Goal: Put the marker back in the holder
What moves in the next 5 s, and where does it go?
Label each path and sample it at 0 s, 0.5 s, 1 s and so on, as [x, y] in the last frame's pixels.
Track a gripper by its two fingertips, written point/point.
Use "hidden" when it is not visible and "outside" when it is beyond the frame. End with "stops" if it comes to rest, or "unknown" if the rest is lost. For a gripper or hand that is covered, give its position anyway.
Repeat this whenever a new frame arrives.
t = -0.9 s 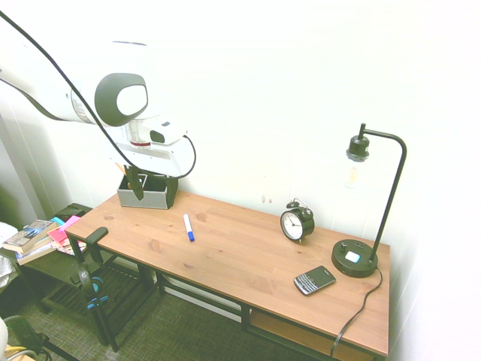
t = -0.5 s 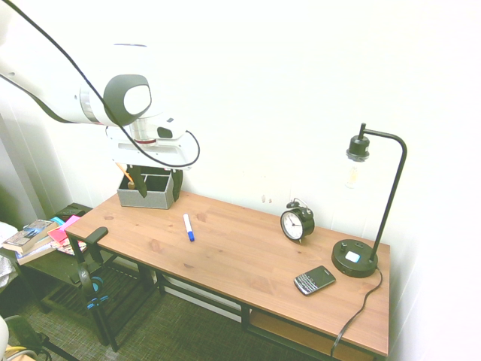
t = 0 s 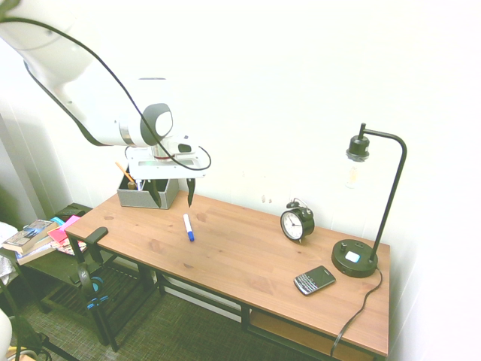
white marker with blue cap: [189, 228] [189, 228] [189, 228] [188, 228] [187, 228] [182, 223] [151, 184] [139, 171] [153, 171] [157, 170] [158, 173]
gripper: [190, 205]/[163, 206] [194, 213]/[170, 215] [192, 216]/[169, 218] [192, 214]/[175, 216] [191, 216]/[184, 217] [184, 206]/[182, 206] [158, 167]/[156, 167] [149, 154]/[147, 154] [164, 151]/[163, 151] [164, 148]/[162, 147] [164, 154]/[162, 154]

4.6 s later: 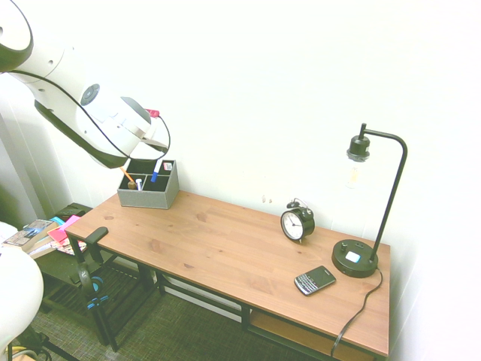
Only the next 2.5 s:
white marker with blue cap: [157, 170] [159, 173] [160, 177] [162, 180] stops
gripper: [164, 149]/[162, 149] [163, 156]/[162, 156] [167, 163]/[166, 163] [166, 166]/[164, 165] [158, 159]/[149, 157] [179, 168]/[160, 164]

